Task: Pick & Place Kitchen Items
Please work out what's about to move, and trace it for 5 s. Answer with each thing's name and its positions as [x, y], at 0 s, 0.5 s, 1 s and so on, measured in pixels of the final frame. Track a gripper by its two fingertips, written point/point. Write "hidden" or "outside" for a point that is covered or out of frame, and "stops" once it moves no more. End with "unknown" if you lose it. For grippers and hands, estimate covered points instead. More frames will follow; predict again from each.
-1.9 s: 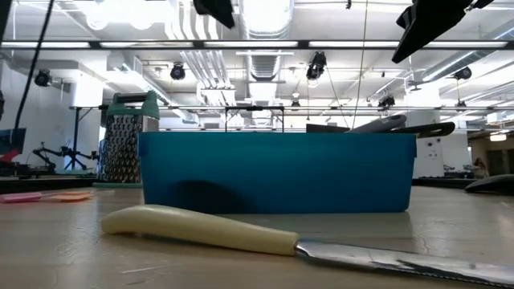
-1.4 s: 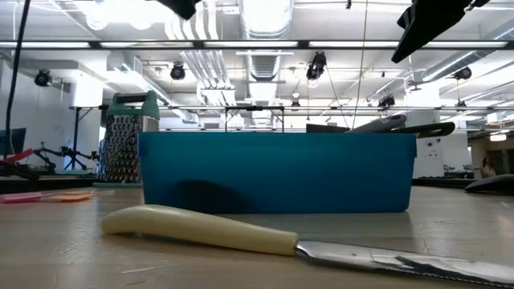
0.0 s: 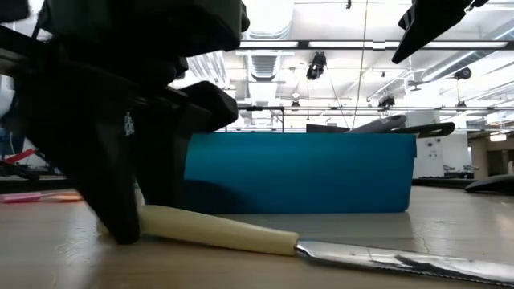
cream-handled serrated knife: [310, 246] [309, 195] [252, 39] hidden hidden hidden hidden hidden [324, 1] [316, 23] [304, 61]
robot's left gripper: [161, 216]/[127, 222] [163, 191]/[141, 191] [240, 7]/[237, 4] outside outside outside outside outside outside outside outside
robot's right gripper: [394, 62]/[394, 62] [394, 62]/[394, 62] [392, 62]/[392, 62] [352, 57]/[352, 57] [334, 9]/[333, 15] outside outside outside outside outside [296, 58]/[296, 58]

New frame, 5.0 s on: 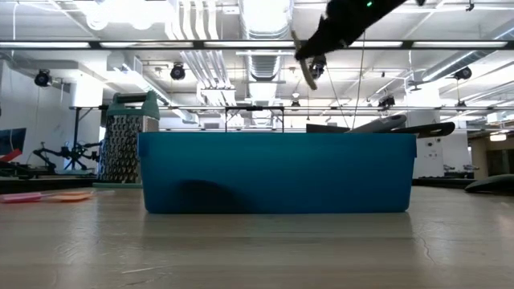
robot's left gripper: outside outside outside outside outside outside outside [145, 84]/[147, 79] [80, 144]/[86, 151] [49, 160]/[51, 172] [36, 186]/[38, 198]
robot's right gripper: [296, 58]/[296, 58] [291, 133]/[290, 133] [292, 169]/[290, 168] [289, 173]/[287, 172] [294, 190]/[291, 188] [298, 174]/[294, 172] [288, 130]/[286, 131] [298, 74]/[298, 76] [308, 59]/[308, 60] [310, 72]/[310, 74] [309, 73]/[308, 75]

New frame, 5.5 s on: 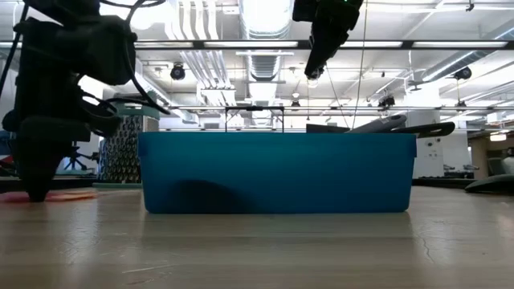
pink spatula with clear handle: [34, 197] [35, 176] [81, 130] [161, 74] [226, 28] [236, 24] [242, 19] [271, 18] [271, 23] [271, 36] [273, 60]
robot's left gripper: [19, 201]/[20, 210] [37, 189]/[37, 190] [105, 124]/[105, 125] [195, 33]/[195, 33] outside outside outside outside outside outside outside
robot's right gripper: [308, 73]/[307, 73] [308, 72]/[307, 73] [309, 74]/[308, 76] [302, 87]/[301, 88] [274, 64]/[274, 64] [267, 37]/[266, 41] [264, 26]/[263, 34] [264, 28]/[263, 33] [265, 35]/[265, 35] [267, 49]/[267, 49] [284, 86]/[284, 86]

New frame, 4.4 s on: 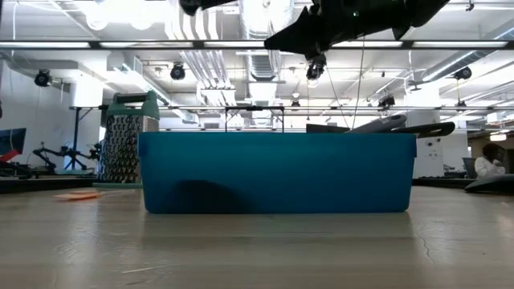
pink spatula with clear handle: [271, 31] [273, 58] [271, 76] [256, 116] hidden hidden hidden hidden hidden hidden hidden
robot's right gripper: [266, 44]/[266, 44] [280, 83]/[280, 83] [288, 96]/[288, 96] [271, 131]/[271, 130] [272, 152]/[272, 152] [278, 165]/[278, 165] [279, 180]/[279, 180] [279, 180]/[278, 180] [281, 180]/[279, 178] [277, 164]/[273, 161] [281, 116]/[279, 114]

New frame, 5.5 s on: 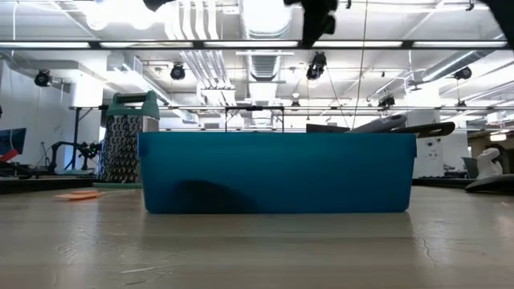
robot's right gripper: [305, 45]/[307, 50] [400, 54]/[400, 56] [493, 118]/[497, 116] outside outside outside outside outside outside outside [500, 177]/outside

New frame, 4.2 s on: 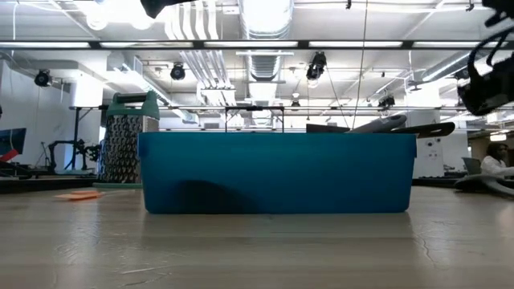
black serving spoon: [496, 186] [496, 186] [496, 186] [490, 187] [480, 189] [470, 190] [463, 192] [457, 193] [452, 179] [449, 144] [432, 103]
robot's right gripper: outside outside [493, 177]/[512, 172] [512, 180]/outside outside outside outside outside outside outside outside

